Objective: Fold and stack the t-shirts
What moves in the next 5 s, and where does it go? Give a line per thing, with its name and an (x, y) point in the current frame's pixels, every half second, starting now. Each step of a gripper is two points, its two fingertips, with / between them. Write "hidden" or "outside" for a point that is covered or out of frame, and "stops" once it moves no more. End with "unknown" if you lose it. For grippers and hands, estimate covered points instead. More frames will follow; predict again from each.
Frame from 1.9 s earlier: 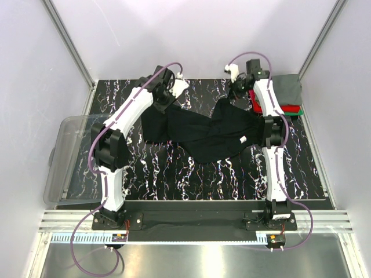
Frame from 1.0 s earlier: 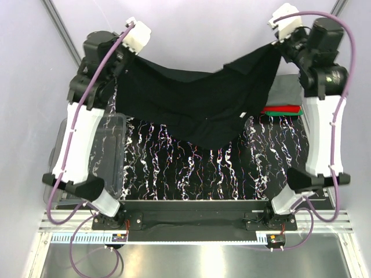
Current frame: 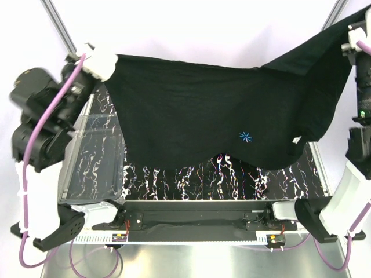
black t-shirt with blue star print: (225, 106) (230, 122) (222, 144) (205, 155) (200, 148) (200, 136) (199, 133) (200, 134) (200, 135) (200, 138) (200, 142)
left gripper: (102, 58)/(105, 60) (60, 56)/(65, 59) (56, 66)/(60, 69) (108, 97)/(111, 99) (135, 102)/(137, 103) (138, 92)/(140, 93) (138, 91)/(140, 92) (138, 93)/(141, 94) (136, 93)/(138, 94) (134, 97)/(137, 98) (132, 102)/(134, 103)
right gripper: (368, 8)/(370, 11) outside outside (255, 85)/(257, 86) (245, 79)/(248, 81) (240, 69)/(243, 70) (239, 70)/(241, 71) (243, 74)/(245, 75) (242, 81)/(244, 82) (244, 91)/(246, 92) (244, 100)/(246, 101)

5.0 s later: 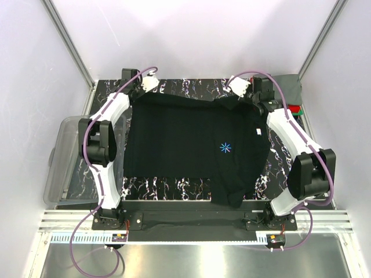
black t-shirt with blue star print: (200, 141) (200, 145) (201, 148) (201, 148) (201, 148) (201, 148) (201, 148) (201, 148) (201, 148) (202, 150) (204, 152)
left gripper: (132, 101)/(134, 103) (131, 107)/(133, 109) (130, 115)/(133, 116) (130, 120)/(132, 121) (130, 125)/(132, 126) (132, 118)/(138, 121) (136, 117)/(143, 120) (134, 127)/(141, 131) (133, 134)/(141, 138) (131, 139)/(139, 143) (130, 144)/(138, 148)
right gripper: (244, 99)/(246, 100) (244, 107)/(246, 108) (238, 120)/(241, 122) (238, 127)/(240, 128) (237, 133)/(239, 135) (241, 116)/(247, 122) (252, 116)/(258, 124) (255, 123)/(260, 131) (256, 125)/(260, 133) (257, 128)/(261, 136) (263, 128)/(267, 136)

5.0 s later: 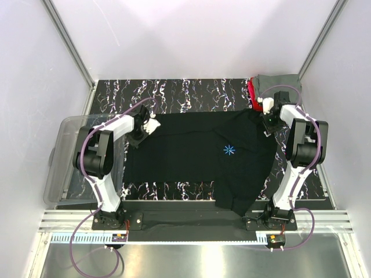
left gripper: (130, 144)/(137, 148) (131, 145)/(138, 149) (133, 145)/(141, 149) (134, 148)/(141, 152) stops
right gripper: (263, 128)/(268, 136) (253, 129)/(259, 137) (236, 129)/(243, 135) (226, 135)/(235, 141) (224, 136)/(232, 142) (223, 131)/(232, 137) (222, 125)/(230, 131) (224, 123)/(232, 129) (226, 122)/(235, 128) (229, 121)/(238, 127) (230, 117)/(238, 124)

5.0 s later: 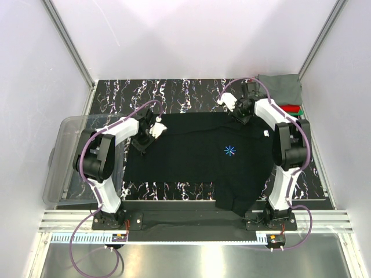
left gripper: (134, 149)/(143, 155) (134, 149)/(143, 155) (134, 149)/(143, 155) (134, 149)/(143, 155) (134, 149)/(143, 155) (134, 149)/(143, 155) (135, 147)/(143, 152) (136, 135)/(144, 139) (136, 137)/(144, 141) (135, 142)/(142, 147) (134, 141)/(141, 145)
right gripper: (230, 117)/(238, 123) (231, 126)/(239, 132) (230, 127)/(238, 133) (230, 125)/(238, 132) (225, 120)/(234, 127) (219, 128)/(227, 135) (220, 135)/(228, 142) (232, 123)/(239, 130) (243, 130)/(250, 138) (245, 132)/(252, 140) (248, 125)/(255, 134)

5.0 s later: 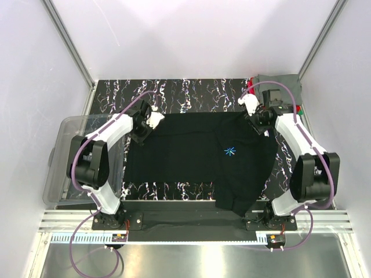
left gripper: (134, 141)/(141, 145) (136, 145)/(144, 151) (136, 149)/(144, 154) stops
right gripper: (248, 124)/(256, 133) (239, 134)/(245, 142) (236, 136)/(243, 144) (236, 136)/(242, 144) (236, 137)/(242, 143) (239, 138)/(242, 142) (239, 138)/(243, 143) (240, 139)/(244, 143) (240, 139)/(244, 142) (236, 137)/(242, 143) (221, 143)/(228, 150)

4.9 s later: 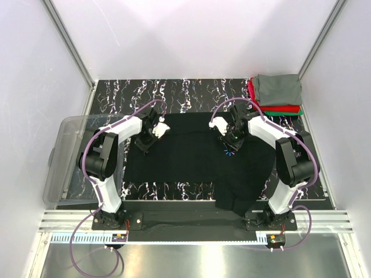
left gripper: (137, 149)/(145, 154) (137, 149)/(145, 154) (137, 149)/(145, 154) (137, 149)/(145, 154) (137, 149)/(145, 154) (135, 141)/(143, 145) (133, 133)/(141, 137) (132, 135)/(139, 139) (132, 130)/(139, 134) (132, 125)/(139, 129) (131, 126)/(139, 130)
right gripper: (221, 143)/(228, 150) (220, 142)/(227, 149) (221, 143)/(225, 146) (222, 140)/(225, 143) (217, 141)/(222, 146) (230, 132)/(235, 138) (243, 124)/(249, 131) (246, 133)/(252, 141) (249, 125)/(255, 134) (253, 114)/(259, 123) (256, 118)/(261, 126)

